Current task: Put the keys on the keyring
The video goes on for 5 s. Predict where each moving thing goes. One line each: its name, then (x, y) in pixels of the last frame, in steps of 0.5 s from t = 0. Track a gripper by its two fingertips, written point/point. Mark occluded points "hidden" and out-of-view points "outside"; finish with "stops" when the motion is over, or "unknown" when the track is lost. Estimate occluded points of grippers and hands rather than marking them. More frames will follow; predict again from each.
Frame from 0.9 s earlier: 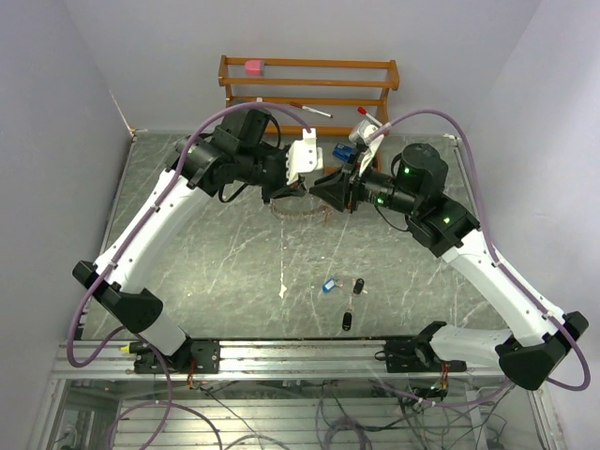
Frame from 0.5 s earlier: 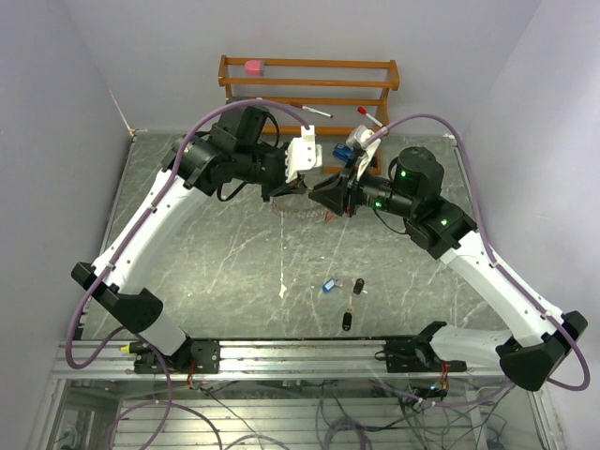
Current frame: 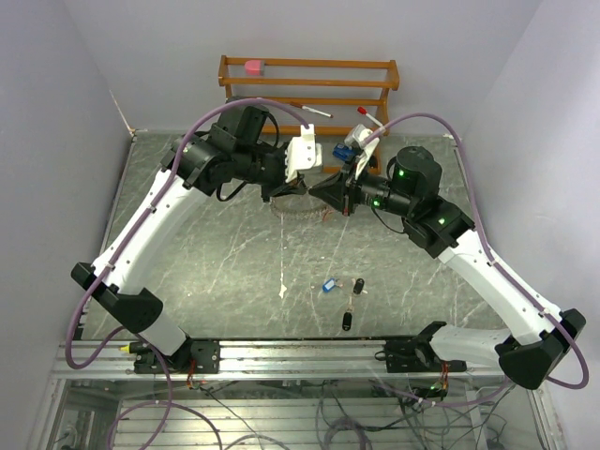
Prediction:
large metal keyring disc: (299, 205) (300, 206) (294, 212) (290, 215) (295, 220) (302, 223) (289, 232) (257, 232) (233, 225) (217, 218) (212, 216)
key with red tag: (326, 217) (327, 225) (321, 230) hidden hidden hidden (308, 223) (289, 227) (265, 217) (250, 212) (247, 213)
key with green tag: hidden hidden hidden hidden hidden (304, 196) hidden hidden hidden hidden (204, 193)
robot's left gripper: (306, 192)/(306, 192) (305, 189)/(305, 191) (296, 193)/(295, 201) (298, 194)/(296, 205) (304, 190)/(302, 198) (270, 151)/(272, 162) (223, 130)/(231, 141) (209, 127)/(219, 137) (202, 133)/(212, 142) (199, 137)/(209, 146) (180, 134)/(212, 154)
robot's right gripper: (309, 190)/(310, 189) (310, 185)/(310, 184) (302, 189)/(303, 189) (300, 185)/(301, 184) (300, 185)/(301, 185) (306, 190)/(307, 189) (287, 215)/(287, 214) (248, 209)/(248, 209) (216, 195)/(216, 195) (190, 189)/(202, 181) (250, 162)/(271, 153)

